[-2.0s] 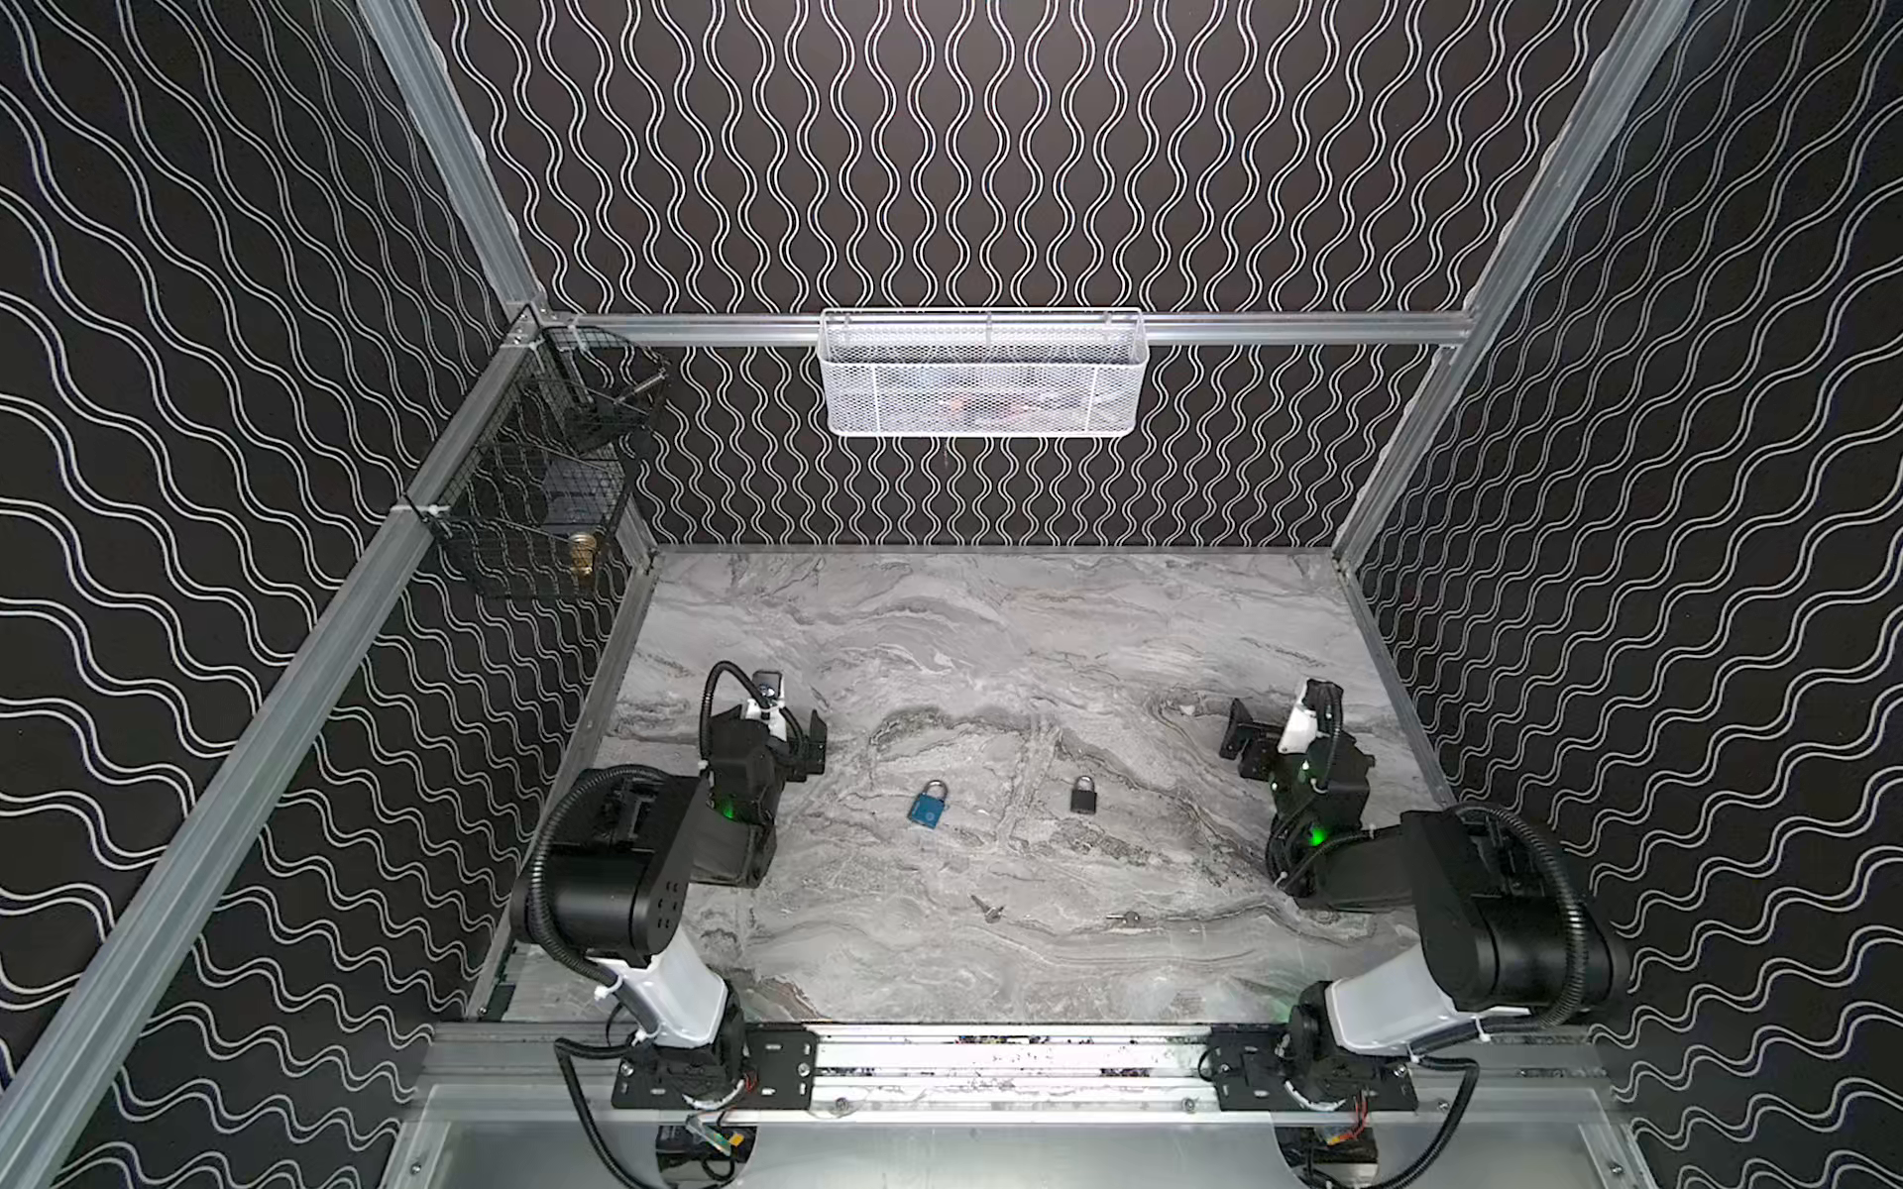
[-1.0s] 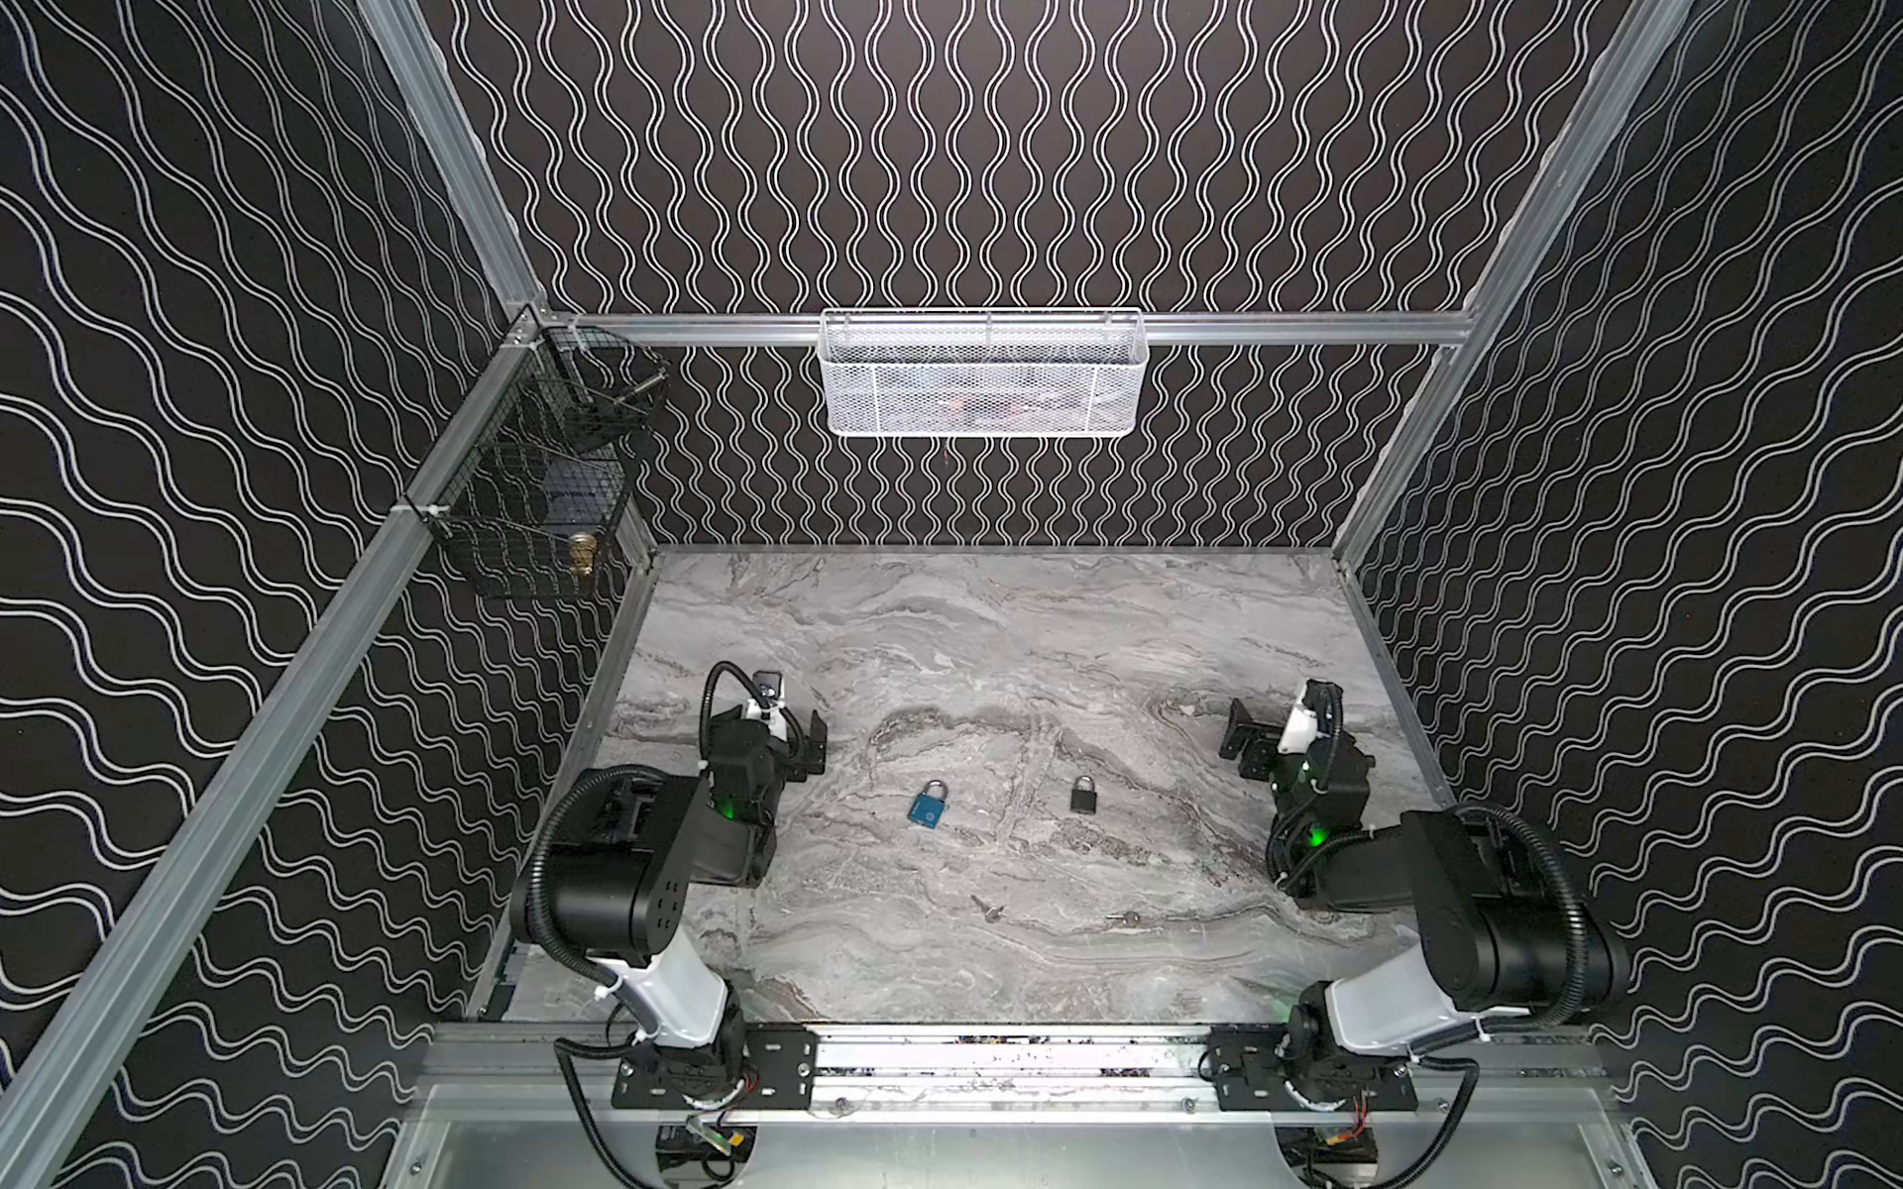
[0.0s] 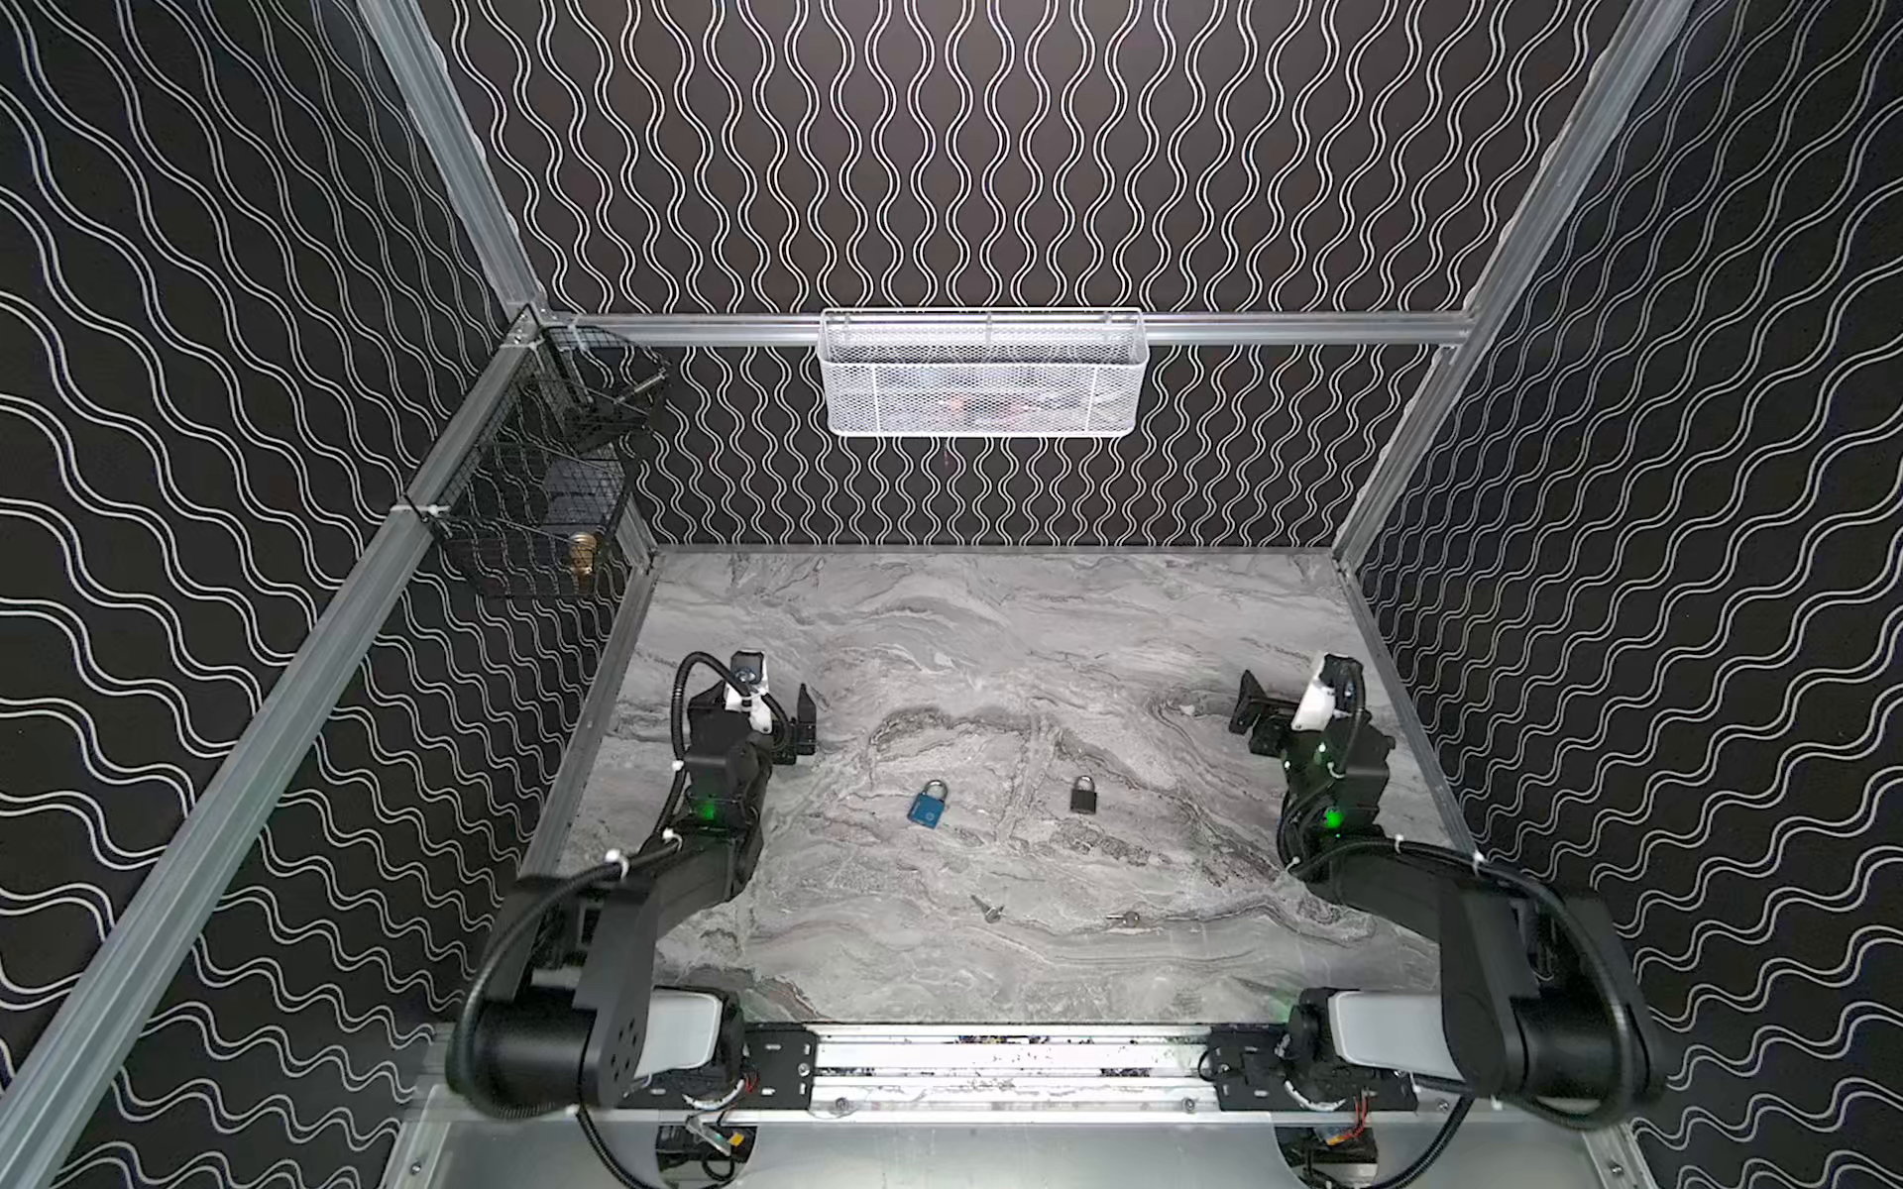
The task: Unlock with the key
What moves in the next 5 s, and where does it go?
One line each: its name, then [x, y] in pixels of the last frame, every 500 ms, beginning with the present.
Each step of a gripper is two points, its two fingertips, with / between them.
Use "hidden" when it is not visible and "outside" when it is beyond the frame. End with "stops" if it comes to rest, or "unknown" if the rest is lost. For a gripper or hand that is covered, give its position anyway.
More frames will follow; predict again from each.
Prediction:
small silver key: [1127, 916] [1127, 916] [1127, 916] [1127, 916] [1127, 916] hidden hidden hidden hidden hidden [1061, 886]
robot's left gripper: [725, 683]/[802, 688] [711, 690]/[783, 666] [747, 722]/[804, 690] [856, 768]/[916, 755] [916, 825]/[979, 828] [935, 842]/[1001, 846] [932, 840]/[999, 844] [933, 845]/[999, 847] [935, 847]/[1001, 849] [939, 845]/[1003, 846] [933, 840]/[991, 832]
robot's right gripper: [1249, 675]/[1324, 688] [1265, 672]/[1323, 701] [1215, 685]/[1266, 723] [1118, 764]/[1184, 785] [1107, 867]/[1167, 878] [1110, 904]/[1151, 913] [1118, 911]/[1150, 919] [1121, 915]/[1144, 920] [1126, 916]/[1143, 920] [1132, 918]/[1134, 919] [1085, 898]/[1087, 899]

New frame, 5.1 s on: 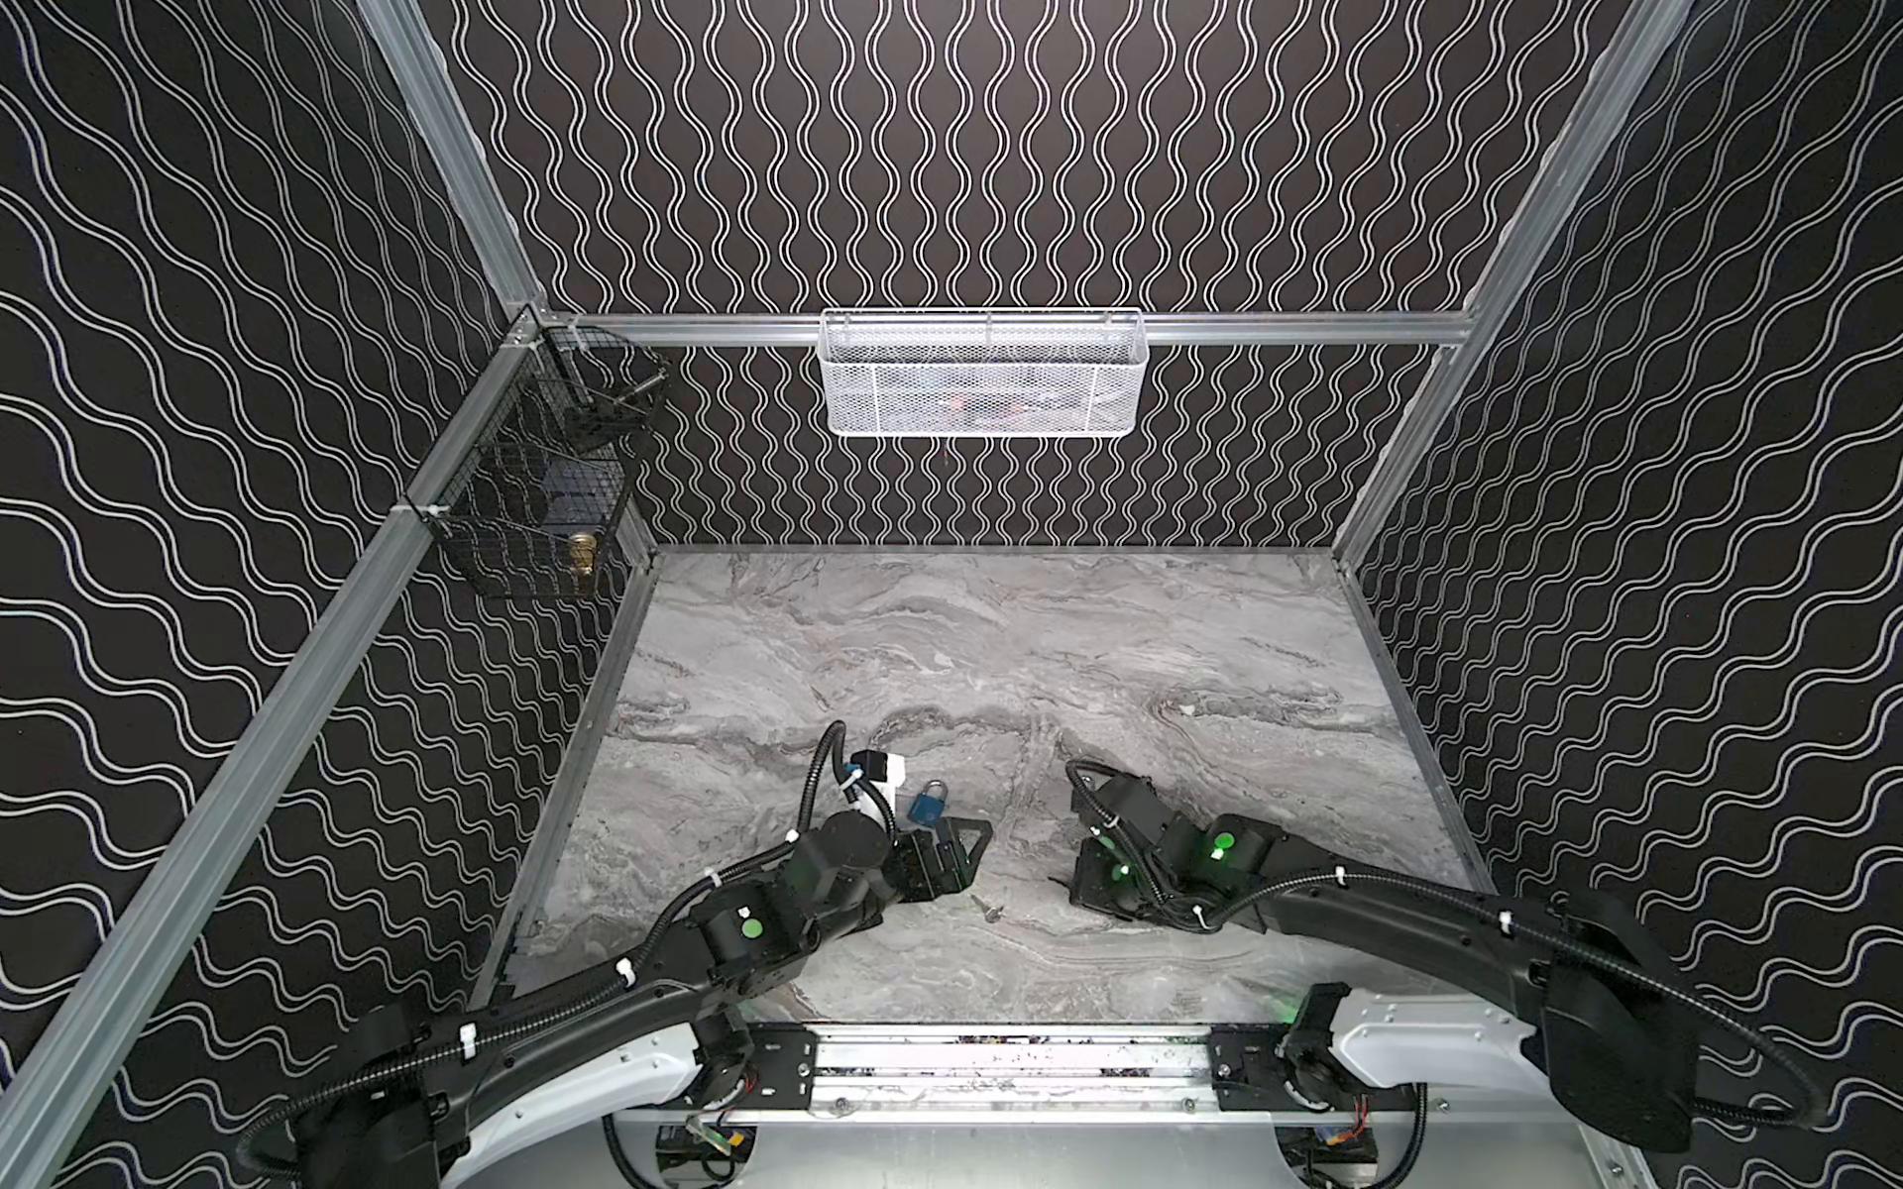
small silver key: [1061, 886] [1011, 835] [999, 831] [992, 824] [1011, 803] [1042, 775] [1035, 769] [1035, 764] [1040, 759] [1059, 747] [1091, 741]
robot's left gripper: [933, 837]/[990, 830] [976, 812]/[1016, 809] [987, 807]/[1008, 804] [998, 803]/[1001, 803] [995, 764]/[997, 764] [1025, 739]/[1026, 740] [1052, 740]/[1053, 741] [1065, 741]/[1065, 743] [1066, 743]/[1067, 744] [1067, 734]/[1071, 740] [1047, 706]/[1082, 719]
robot's right gripper: [1077, 889]/[1079, 890] [1024, 844]/[1026, 845] [1005, 834]/[1006, 835] [1001, 832]/[1002, 833] [1017, 800]/[1037, 807] [1047, 782]/[1059, 778] [1037, 780]/[1044, 772] [1038, 774]/[1042, 766] [1038, 771]/[1038, 769] [1042, 766]/[1042, 765] [1087, 750]/[1088, 750]

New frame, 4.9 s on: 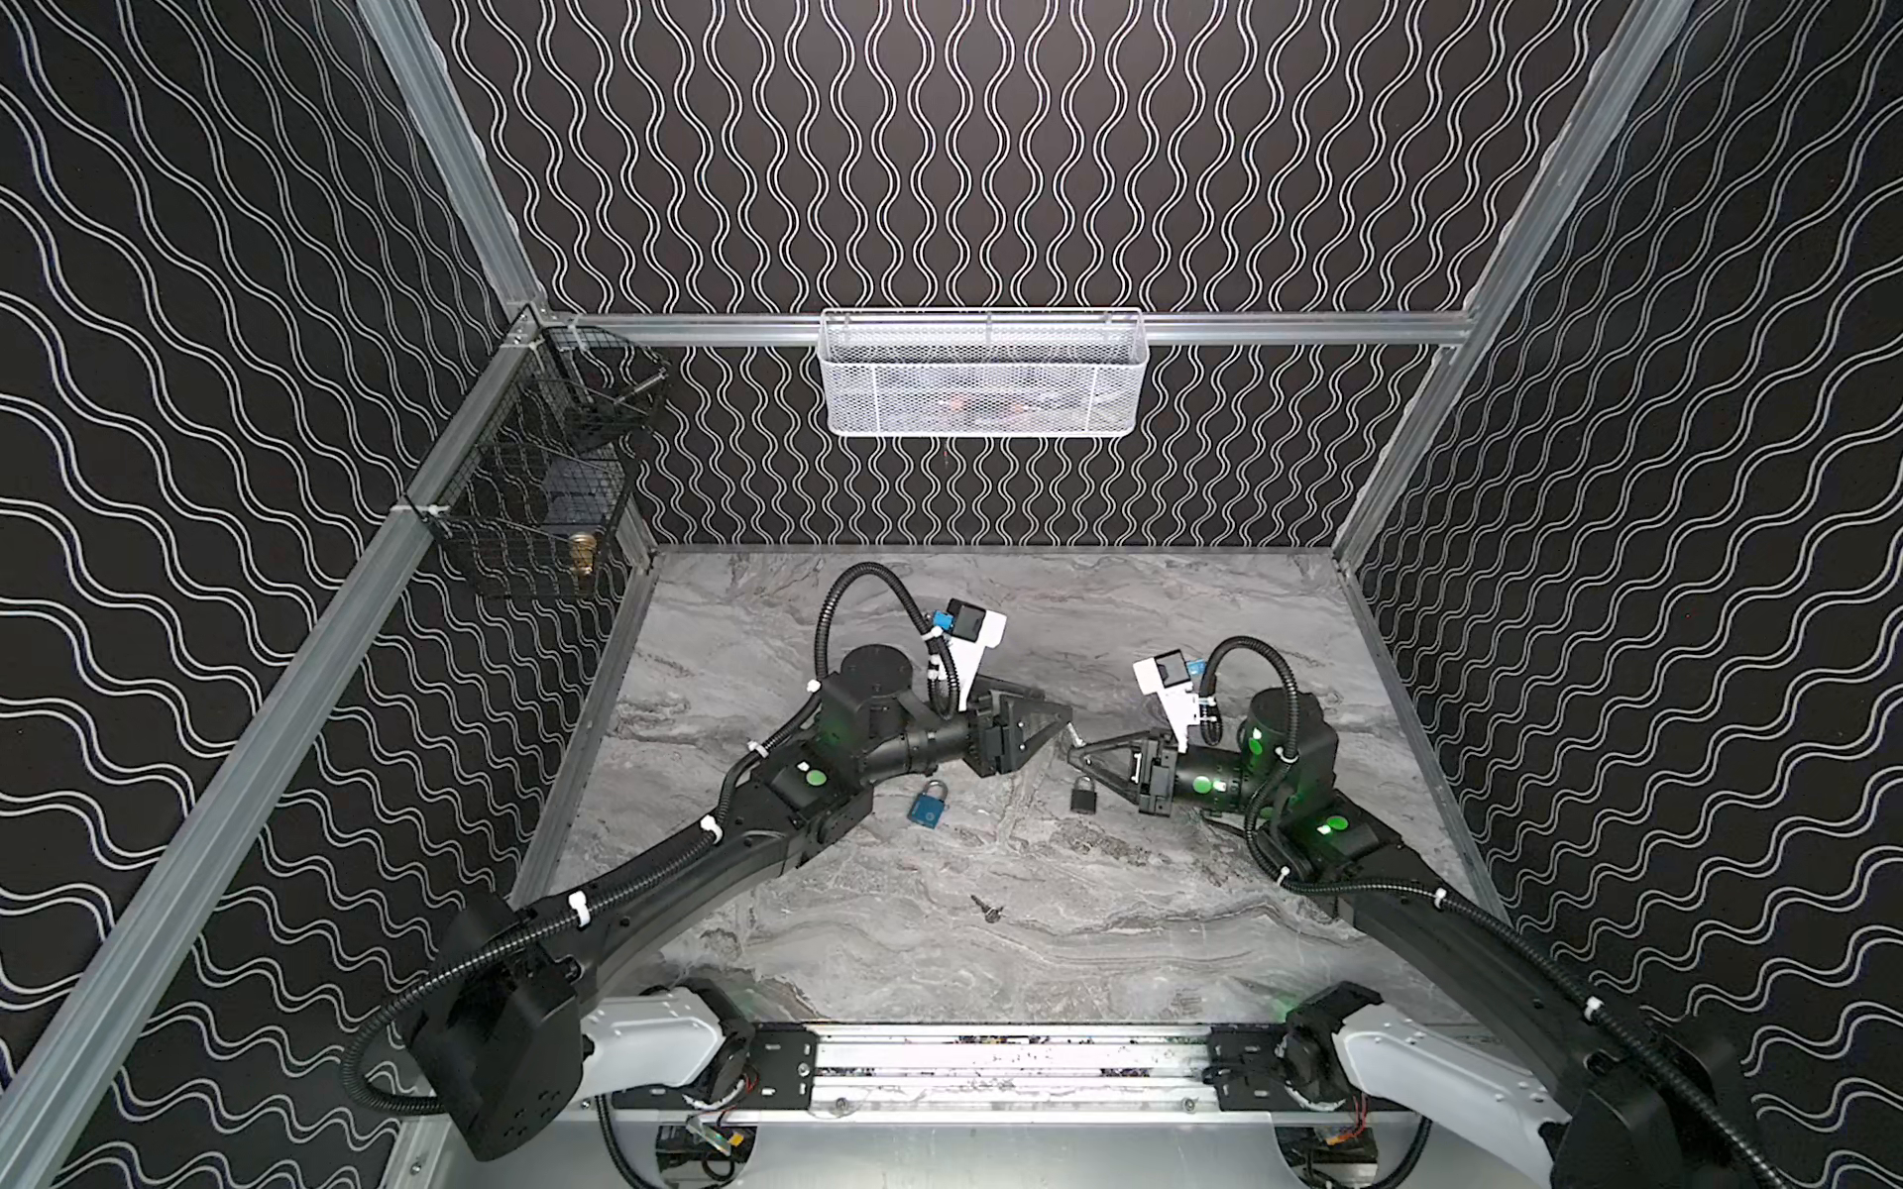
small silver key: [1073, 737] [1139, 753] [1164, 773] [1168, 782] [1164, 784] [1160, 785] [1160, 787] [1149, 790] [1125, 803] stops
robot's left gripper: [1043, 697]/[1071, 714] [1062, 755]/[1108, 766] [1067, 787]/[1115, 803] [1066, 791]/[1114, 809] [1057, 790]/[1103, 807] [1061, 792]/[1107, 808] [1058, 787]/[1094, 797] [1028, 803]/[1054, 807] [999, 818]/[1035, 819] stops
robot's right gripper: [1070, 755]/[1070, 755] [1142, 761]/[1143, 761] [1173, 786]/[1175, 787] [1173, 792]/[1175, 793] [1170, 795]/[1172, 796] [1167, 797]/[1168, 798] [1165, 798]/[1167, 800] [1155, 800]/[1157, 801] [1125, 824]/[1127, 825] stops

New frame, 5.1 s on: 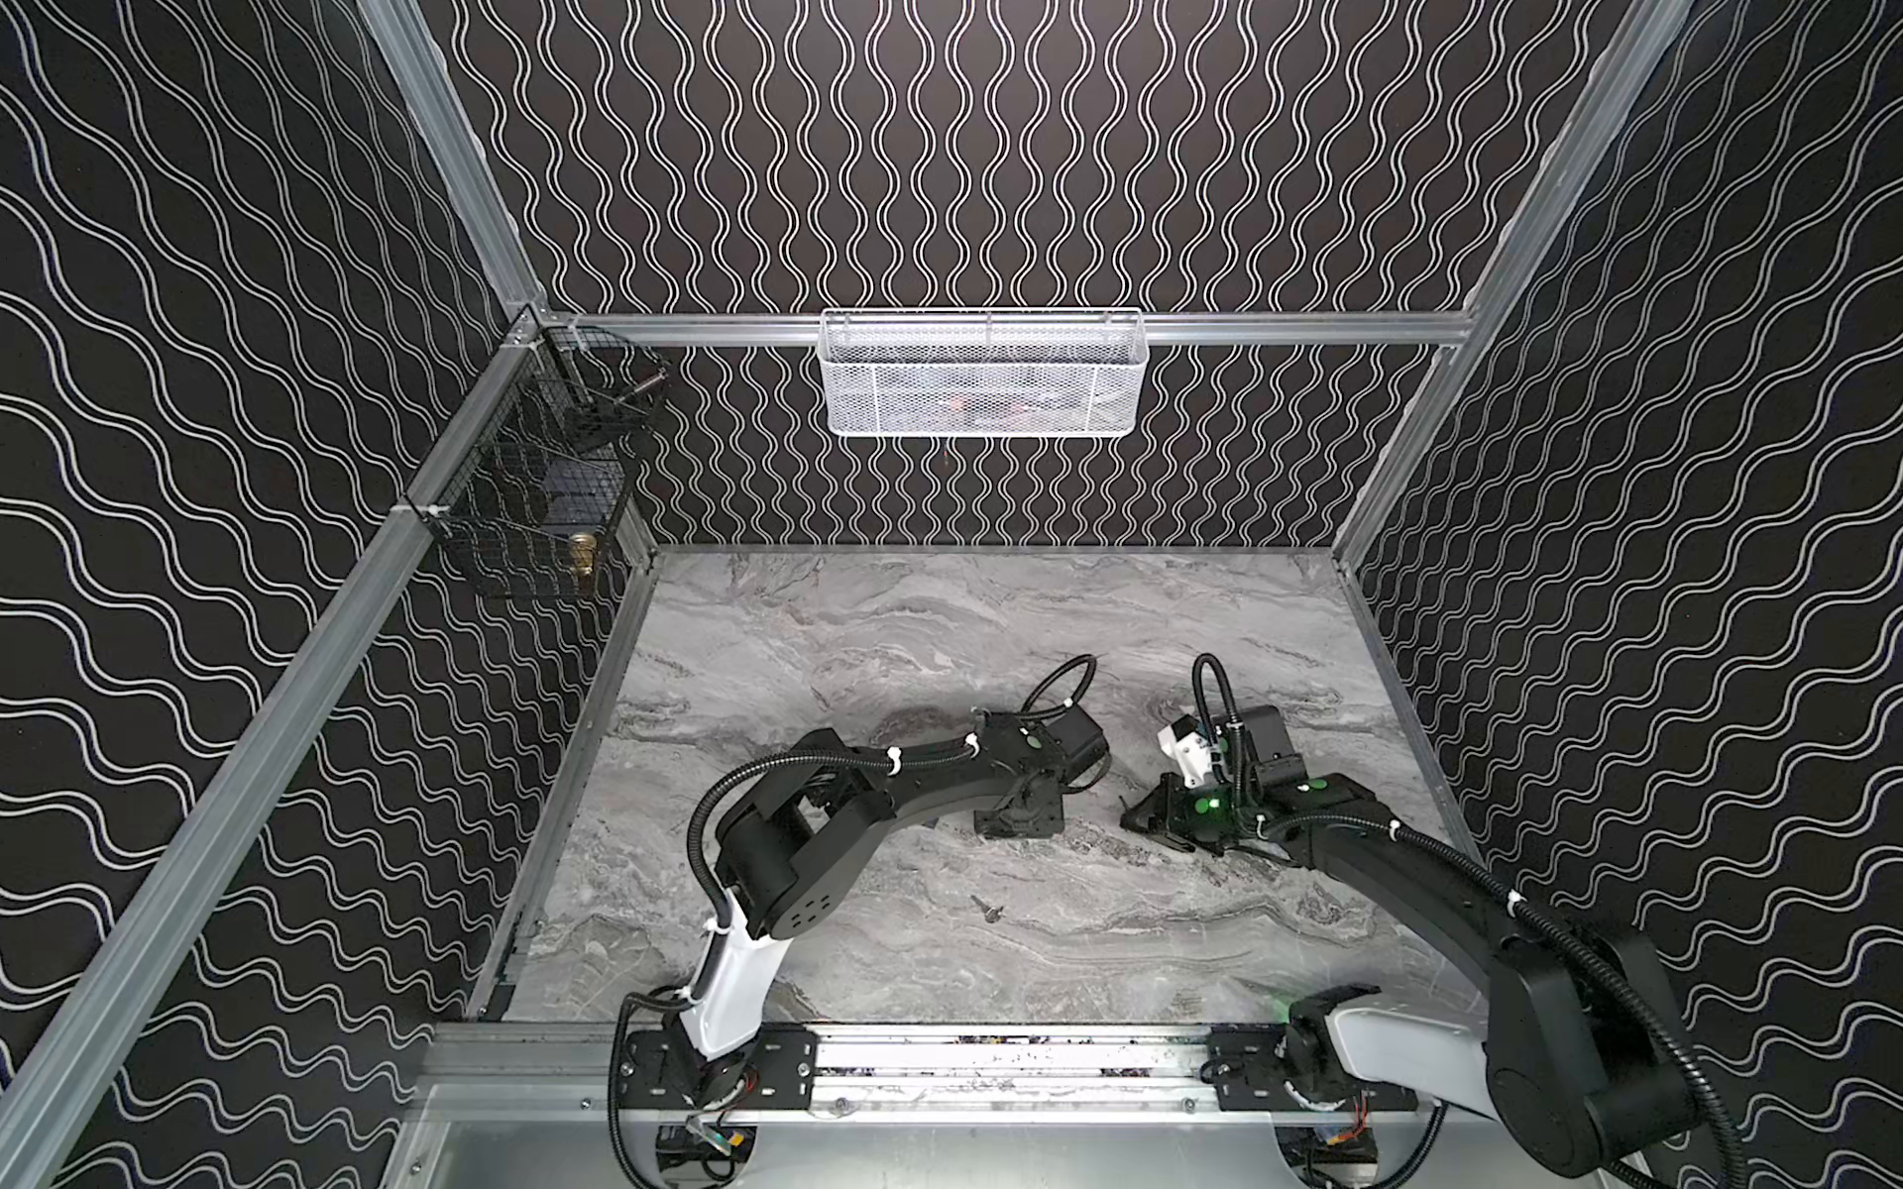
small silver key: [1118, 806] [1108, 806] [1068, 811] [1019, 816] [984, 808] [975, 805] [973, 799] [982, 796] [982, 794] [972, 795] [962, 796]
robot's left gripper: [1004, 825]/[1030, 825] [1008, 825]/[1032, 824] [990, 794]/[1014, 786] [975, 784]/[996, 770] [964, 780]/[983, 763] [961, 780]/[981, 764] [959, 778]/[978, 762] [947, 791]/[967, 775] [941, 789]/[959, 771] stops
robot's right gripper: [1121, 822]/[1123, 823] [1111, 824]/[1113, 824] [1079, 830]/[1081, 831] [1023, 837]/[1025, 837] [985, 817]/[986, 817] [978, 815]/[980, 815] [977, 807]/[979, 807] [988, 801]/[991, 801] [991, 811]/[993, 810] [969, 813]/[971, 812] [964, 808]/[966, 808]

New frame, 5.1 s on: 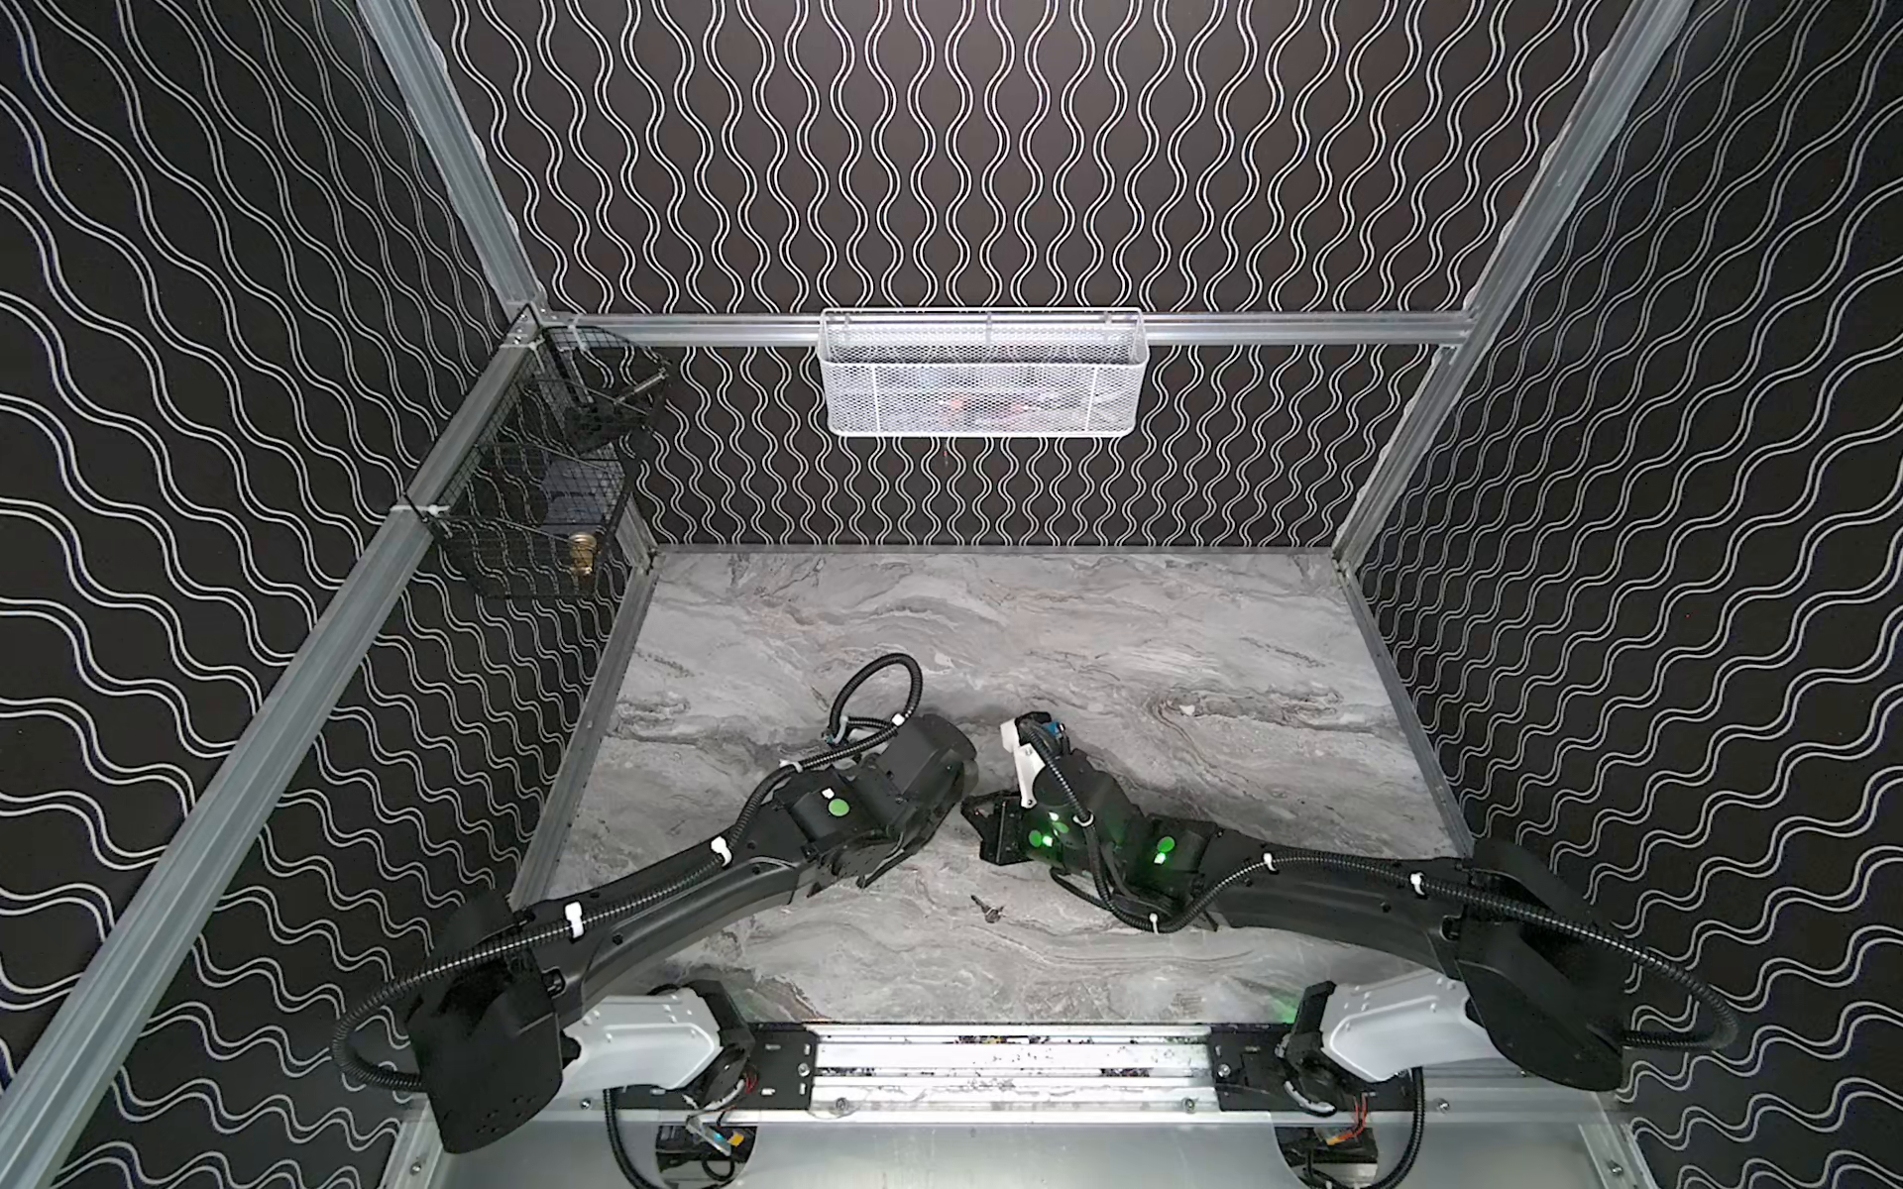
robot's left gripper: [938, 785]/[953, 764] [938, 787]/[953, 766] [934, 784]/[948, 763] [933, 783]/[947, 762] [934, 784]/[948, 763] [937, 780]/[949, 759] [929, 789]/[942, 768] [906, 800]/[917, 779] [911, 799]/[919, 776] [916, 788]/[924, 765] [913, 783]/[921, 760]

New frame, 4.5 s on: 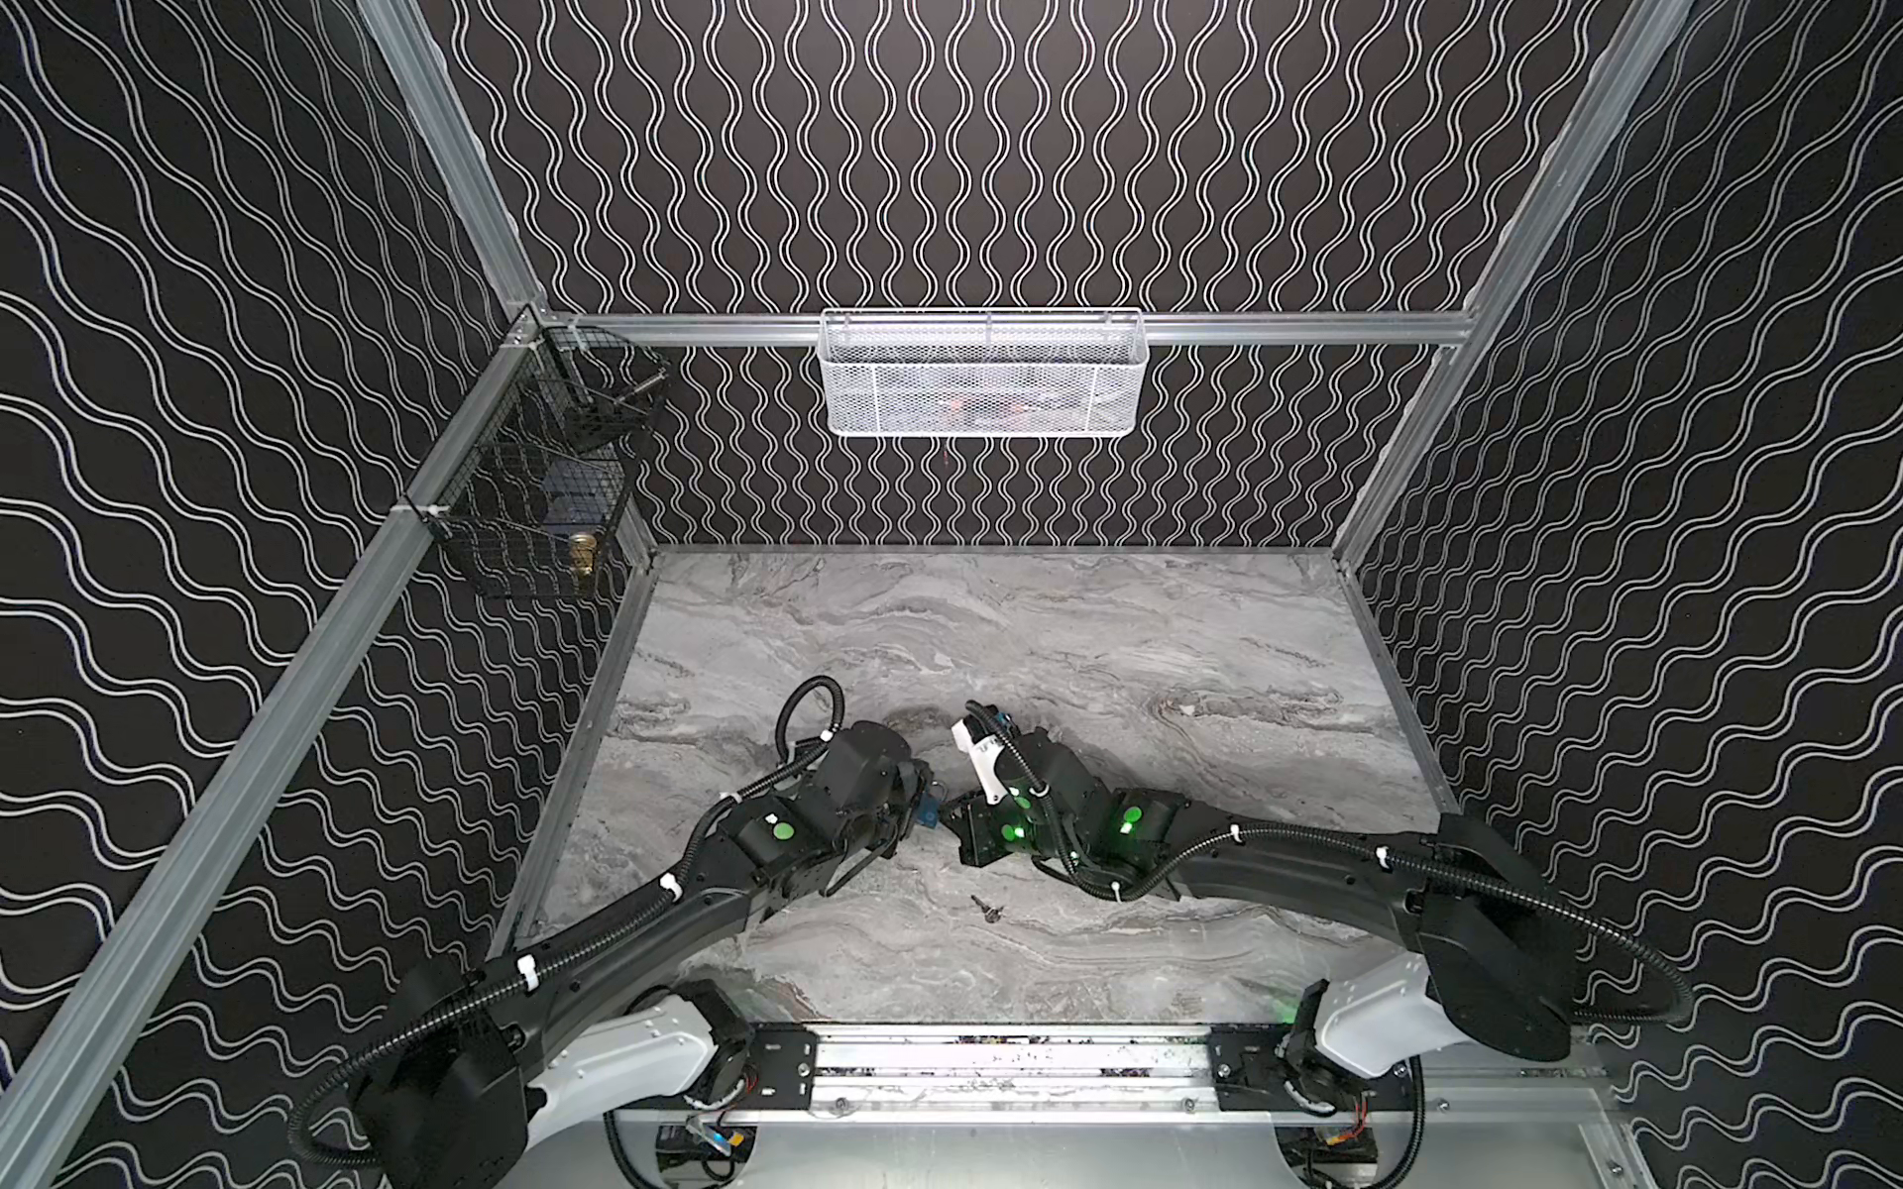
small silver key: [934, 800] [929, 790] [924, 780] [922, 773] [919, 768] [927, 764] [925, 764] [930, 766] [933, 771] [920, 763] [926, 756]
robot's right gripper: [940, 813]/[942, 813] [937, 802]/[939, 802] [932, 793]/[934, 792] [929, 781]/[931, 780] [928, 776]/[931, 776] [937, 772]/[939, 771] [930, 775]/[932, 774] [927, 791]/[946, 780] [938, 778]/[953, 772] [926, 769]/[935, 767] [931, 763]/[932, 763]

